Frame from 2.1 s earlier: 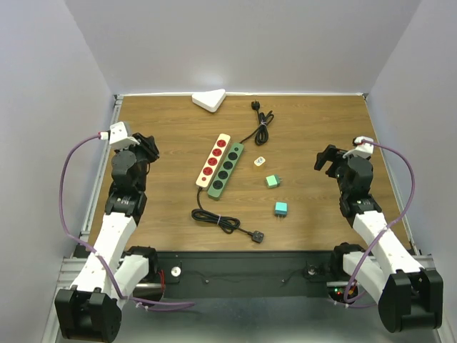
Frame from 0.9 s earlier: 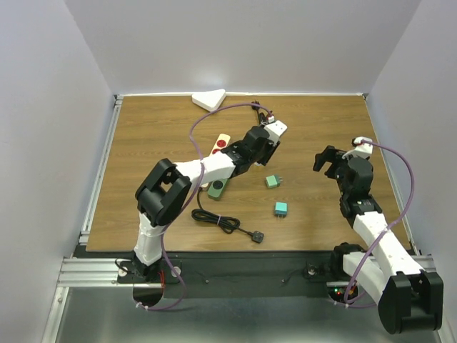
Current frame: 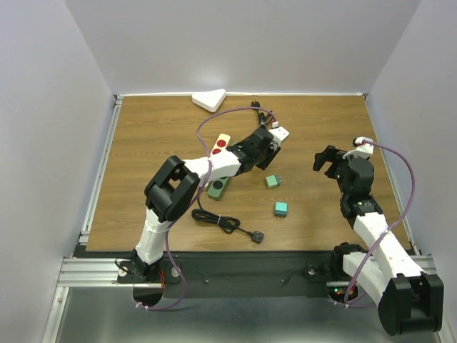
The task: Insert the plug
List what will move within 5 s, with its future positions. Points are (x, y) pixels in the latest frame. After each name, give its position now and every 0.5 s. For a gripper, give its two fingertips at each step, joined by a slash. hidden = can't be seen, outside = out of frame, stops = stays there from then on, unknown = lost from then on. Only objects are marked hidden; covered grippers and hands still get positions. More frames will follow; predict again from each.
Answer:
yellow plug adapter: hidden hidden hidden (259, 150) (267, 144) (271, 144) (271, 143) (271, 132) (270, 137) stops
robot's left gripper: (262, 156)/(268, 161) (259, 158)/(264, 162) (258, 158)/(263, 162) (253, 144)/(257, 146) (259, 137)/(261, 139) (264, 139)/(266, 141) (262, 138)/(265, 142) (220, 161)/(230, 162) (210, 184)/(221, 184) (208, 190)/(219, 190) (204, 191)/(216, 191)
robot's right gripper: (318, 152)/(341, 158) (317, 152)/(340, 158) (311, 152)/(333, 155) (286, 148)/(296, 143) (272, 152)/(276, 144) (273, 145)/(275, 139) (273, 144)/(274, 141) (271, 130)/(274, 129) (270, 137)/(274, 136) stops

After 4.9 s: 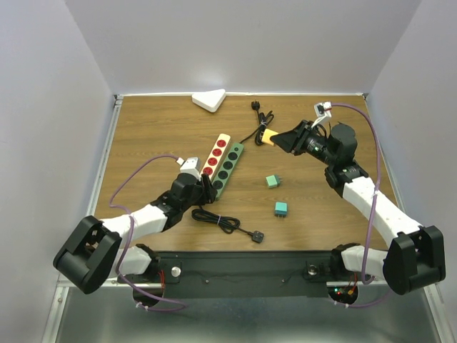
yellow plug adapter: (270, 137) (269, 140) (270, 147) (254, 148) (244, 153) stops
green power strip: (226, 171) (228, 171) (239, 173) stops
robot's left gripper: (205, 191)/(216, 191) (213, 194)/(224, 194) (245, 207)/(256, 210) (224, 182)/(237, 183) (193, 172)/(207, 170) stops
robot's right gripper: (270, 137)/(273, 137) (269, 139)/(273, 140) (269, 147)/(274, 148) (252, 147)/(258, 147) (241, 152)/(247, 151) (242, 151)/(248, 151) (240, 153)/(246, 153) (241, 151)/(248, 150) stops

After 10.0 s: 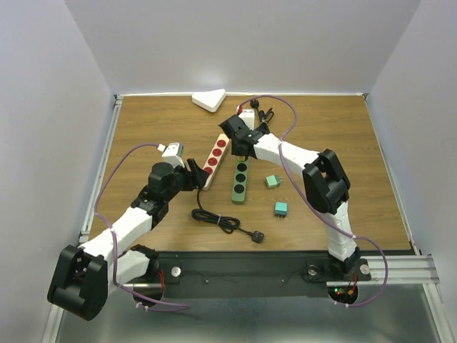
robot's left gripper: (194, 173)/(208, 173) (194, 173)/(208, 173) (194, 170)/(208, 171) (229, 176)/(242, 183) (266, 183)/(276, 194) (272, 210)/(285, 216) (272, 214)/(285, 220) (276, 216)/(287, 221) (277, 212)/(291, 217) (280, 212)/(283, 213) (267, 214)/(269, 216)
robot's right gripper: (241, 152)/(247, 152) (241, 151)/(247, 151) (243, 149)/(264, 148) (280, 152)/(304, 155) (296, 160)/(318, 167) (298, 160)/(321, 167) (299, 159)/(322, 165) (300, 159)/(323, 165) (299, 159)/(321, 165) (297, 160)/(319, 165) (281, 178)/(297, 180)

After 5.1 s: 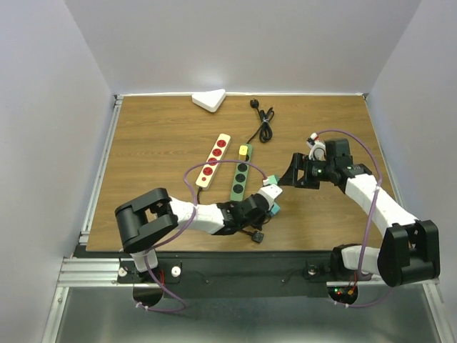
teal plug adapter: (273, 209) (275, 200) (276, 199) (275, 197) (276, 166) (278, 165) (278, 165) (276, 165) (266, 165) (255, 166) (252, 166)
green power strip: (241, 174) (241, 174) (241, 174) (241, 174) (241, 174) (241, 174) (242, 174) (248, 174) (253, 175) stops
robot's left gripper: (264, 215)/(266, 217) (267, 205)/(269, 208) (267, 203)/(270, 206) (252, 195)/(269, 207) (225, 187)/(243, 193) (234, 191)/(250, 197) (226, 195)/(243, 200) (253, 202)/(268, 209) (231, 179)/(248, 183) (186, 170)/(206, 168) (183, 172)/(202, 170)
robot's right gripper: (278, 182)/(292, 185) (273, 191)/(283, 195) (271, 192)/(274, 193) (271, 190)/(273, 191) (272, 159)/(276, 160) (274, 159)/(279, 160) (274, 159)/(279, 160) (276, 159)/(280, 160) (259, 160)/(264, 160) (251, 161)/(257, 160) (250, 159)/(256, 158)

